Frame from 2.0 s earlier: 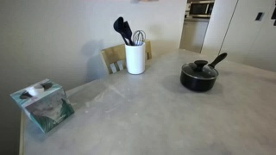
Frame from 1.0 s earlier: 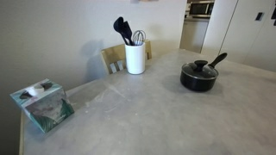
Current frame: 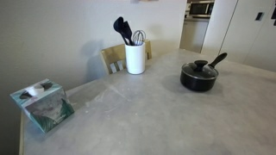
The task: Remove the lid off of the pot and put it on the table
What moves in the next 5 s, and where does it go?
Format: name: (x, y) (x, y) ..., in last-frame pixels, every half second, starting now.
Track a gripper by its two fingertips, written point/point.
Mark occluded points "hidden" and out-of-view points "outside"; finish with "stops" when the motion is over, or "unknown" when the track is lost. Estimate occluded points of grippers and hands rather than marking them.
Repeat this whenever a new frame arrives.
gripper: (274, 18)/outside (274, 18)/outside (274, 18)/outside (274, 18)/outside (265, 19)/(266, 26) (257, 29)/(255, 36) (254, 30)/(254, 37) (240, 37)/(245, 42) (239, 39)/(246, 44) (230, 44)/(244, 48) (209, 56)/(223, 60)

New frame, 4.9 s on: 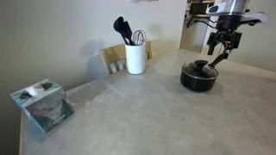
glass lid with black knob: (200, 70) (200, 70) (199, 70) (198, 70) (198, 70) (197, 69) (197, 69) (195, 69) (193, 69) (162, 82) (150, 93)
gripper: (211, 55)/(224, 59) (207, 58)/(221, 62) (199, 60)/(213, 65) (197, 60)/(210, 66) (192, 64)/(204, 70) (192, 64)/(199, 68) (194, 65)/(199, 67) (197, 60)/(203, 62) (191, 62)/(198, 64) (157, 75)/(160, 78) (150, 88)/(149, 93)

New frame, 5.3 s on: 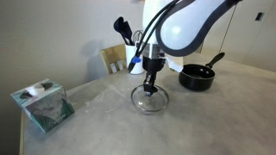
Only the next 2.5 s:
glass lid with black knob: (150, 97) (156, 102) (153, 107) (153, 104) (153, 102) (154, 99)
gripper: (150, 90)/(148, 96) (155, 94)/(154, 100) (153, 99)/(152, 105) (154, 91)/(151, 98) (147, 81)/(142, 91) (142, 71)/(137, 80)

